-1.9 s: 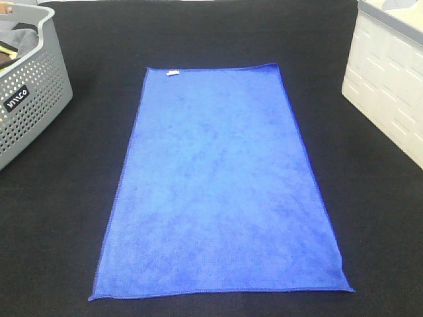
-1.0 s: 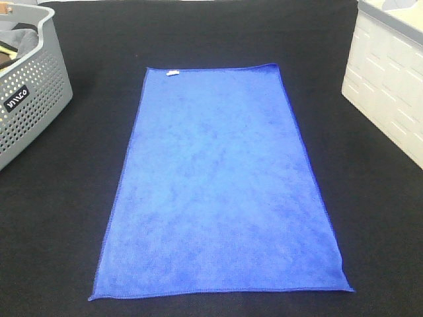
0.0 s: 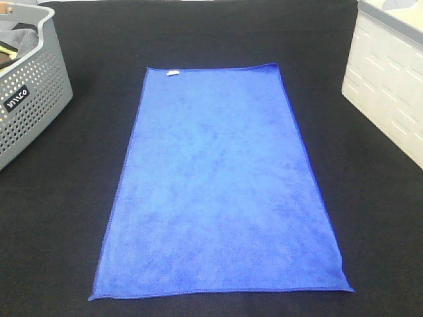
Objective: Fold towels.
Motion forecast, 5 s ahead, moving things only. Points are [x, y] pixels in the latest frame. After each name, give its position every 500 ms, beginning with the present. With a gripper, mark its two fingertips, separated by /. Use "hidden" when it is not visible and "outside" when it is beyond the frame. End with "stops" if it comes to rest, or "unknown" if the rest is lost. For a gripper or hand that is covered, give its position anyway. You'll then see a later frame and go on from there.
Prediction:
left gripper: outside outside outside outside outside outside outside [48, 200]/[5, 226] [83, 215]/[45, 242] [98, 230]/[67, 253] [124, 234]/[101, 250]
right gripper: outside outside outside outside outside outside outside [387, 215]/[422, 238] [347, 217]/[401, 241] [323, 233]/[370, 254] [311, 238]/[345, 254]

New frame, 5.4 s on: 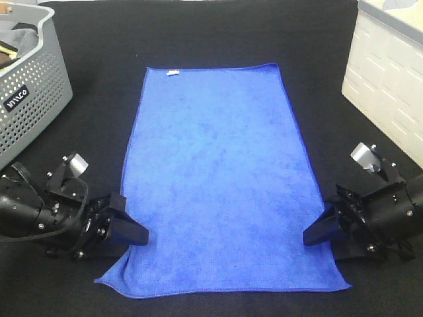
blue towel: [219, 190] [219, 191] [218, 196] [211, 215] [208, 202] [206, 167] [208, 144] [209, 128] [208, 128] stops
left gripper: [147, 236]/[132, 246] [136, 244]/[127, 251] [122, 257]/[117, 263] [92, 299]/[86, 305] [89, 272]/[83, 276] [105, 183]/[100, 188] [128, 119]/[123, 124] [143, 80]/[140, 84] [150, 88]/[128, 87] [147, 104]/[111, 102] [136, 118]/[101, 123]
right gripper: [304, 238]/[327, 250] [307, 236]/[320, 244] [312, 241]/[317, 245] [329, 279]/[334, 286] [323, 251]/[328, 257] [302, 162]/[307, 166] [285, 108]/[290, 112] [275, 81]/[279, 84] [265, 85]/[286, 91] [264, 94]/[298, 104] [275, 110]/[309, 121]

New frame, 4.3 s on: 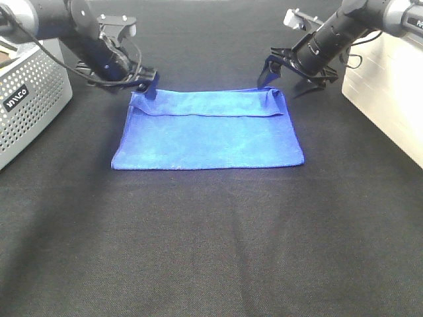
blue towel: [208, 131] [208, 131] [208, 131] [208, 131] [210, 130] [212, 131] [211, 136] [205, 143] [199, 145] [197, 138] [196, 139]
left gripper: [153, 98]/[116, 92] [141, 112]/[106, 113] [130, 126]/[96, 133] [124, 139]/[92, 150] [138, 146]/[115, 153] [147, 153]/[135, 157] [138, 159]/[132, 161] [123, 157]/[118, 159] [115, 148]/[110, 150] [126, 127]/[112, 131] [135, 128]/[100, 136]
right gripper: [258, 87]/[293, 96] [270, 103]/[304, 113] [281, 119]/[315, 130] [289, 134]/[320, 144] [284, 142]/[305, 146] [281, 149]/[292, 149] [286, 152]/[291, 152] [291, 148]/[296, 149] [290, 138]/[295, 140] [276, 122]/[287, 128] [265, 120]/[295, 135]

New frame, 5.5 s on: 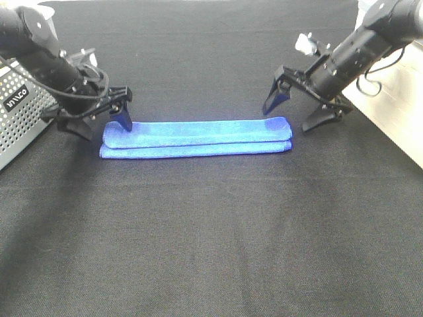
blue towel: [196, 139] [193, 138] [190, 138] [187, 134] [203, 130] [222, 131] [226, 133] [228, 133] stops
left gripper: [130, 129]/[91, 139] [124, 132]/[101, 138] [118, 135]/[111, 137] [134, 104]/[127, 106] [189, 92]/[182, 94] [252, 91]/[229, 103] [252, 75]/[214, 98] [221, 59]/[185, 83] [190, 42]/[157, 68] [178, 38]/[145, 63] [157, 39]/[120, 55]
right gripper: [264, 113]/[303, 130] [264, 113]/[303, 130] [264, 113]/[303, 129] [264, 101]/[303, 121] [272, 80]/[315, 100] [283, 67]/[329, 85] [272, 76]/[315, 95] [247, 90]/[286, 111] [222, 105]/[256, 128] [233, 110]/[265, 133] [261, 86]/[299, 108]

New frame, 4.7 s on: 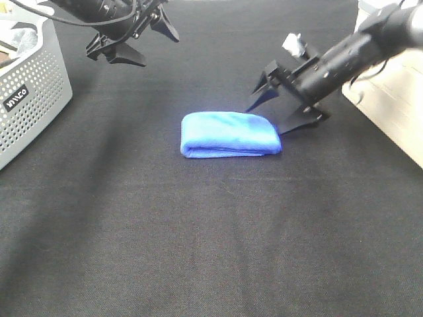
left gripper: [178, 41]/[145, 65] [139, 38]/[98, 47] outside outside outside outside outside outside outside outside outside
right gripper: [246, 111]/[280, 133] [274, 65]/[317, 85] outside outside outside outside outside outside outside outside outside

